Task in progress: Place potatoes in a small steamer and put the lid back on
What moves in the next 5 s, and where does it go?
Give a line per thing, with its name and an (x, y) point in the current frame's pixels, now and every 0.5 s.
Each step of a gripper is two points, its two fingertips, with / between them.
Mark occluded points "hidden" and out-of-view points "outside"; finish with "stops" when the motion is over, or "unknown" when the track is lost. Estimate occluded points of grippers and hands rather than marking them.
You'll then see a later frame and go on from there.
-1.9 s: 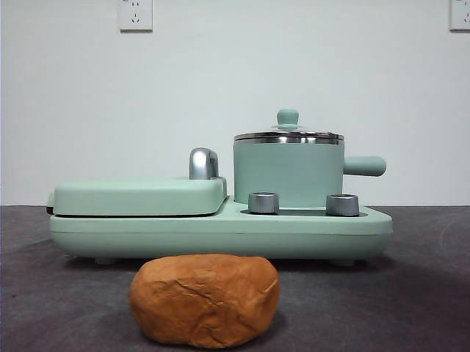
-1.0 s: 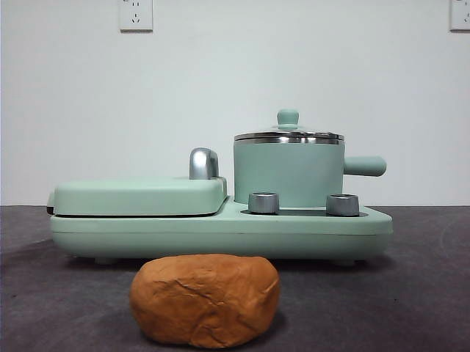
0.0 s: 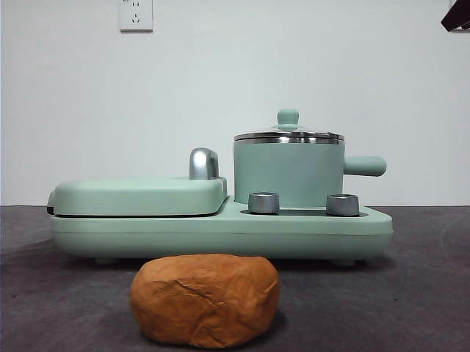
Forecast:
left gripper: outside outside (134, 10)/(154, 2) (209, 54)/(231, 44) (261, 89)/(285, 79) (277, 106)/(301, 99) (280, 116)/(306, 111) (279, 124)/(305, 120) (291, 124)/(301, 122) (291, 123)/(301, 120) (292, 120)/(301, 118)

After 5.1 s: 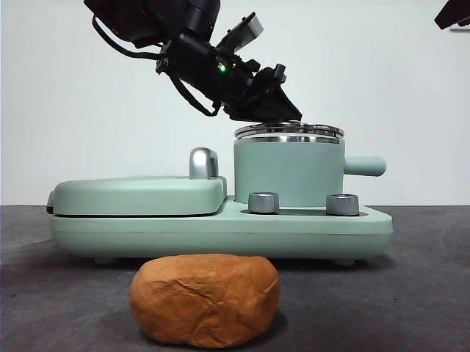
glass lid with green knob: (289, 125) (270, 31) hidden hidden hidden hidden hidden hidden hidden hidden hidden
brown potato: (205, 300) (205, 300) (205, 300) (205, 300) (205, 300) (205, 300) (205, 300) (205, 300) (204, 301) (245, 170) (291, 46)
left gripper: (292, 120)/(301, 117) (271, 21)/(281, 18) outside outside outside outside outside outside outside outside outside
right gripper: (438, 26)/(460, 25) (438, 26)/(460, 25) (438, 26)/(460, 25) (437, 25)/(460, 24) (433, 24)/(455, 24) (377, 34)/(397, 43) (276, 131)/(294, 132) (202, 252)/(233, 238) (187, 310)/(220, 288) (229, 175)/(263, 161) (271, 46)/(305, 39)

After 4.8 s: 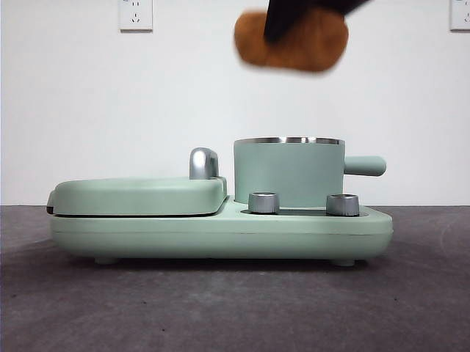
glass lid with green knob: hidden hidden hidden hidden hidden hidden hidden hidden (154, 9) (238, 73) (267, 103)
brown potato: (292, 40) (290, 57) (288, 76) (292, 122) hidden hidden hidden hidden hidden hidden hidden
left gripper: outside outside outside outside outside outside outside outside outside (256, 73)/(266, 69) (269, 94)/(279, 91)
right gripper: (271, 40)/(305, 34) (272, 56)/(304, 49) (274, 75)/(303, 66) (277, 135)/(303, 127) (270, 152)/(299, 146) (263, 149)/(301, 145) outside outside outside outside outside

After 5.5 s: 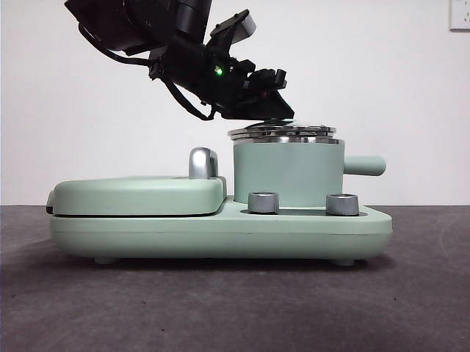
left gripper: (284, 118)/(294, 116) (289, 118)/(299, 116) (291, 121)/(300, 119) (292, 123)/(301, 121) (292, 124)/(301, 121) (291, 124)/(301, 122) (285, 125)/(302, 123) (273, 114)/(304, 109) (201, 70)/(236, 45) (48, 59)/(93, 11) outside

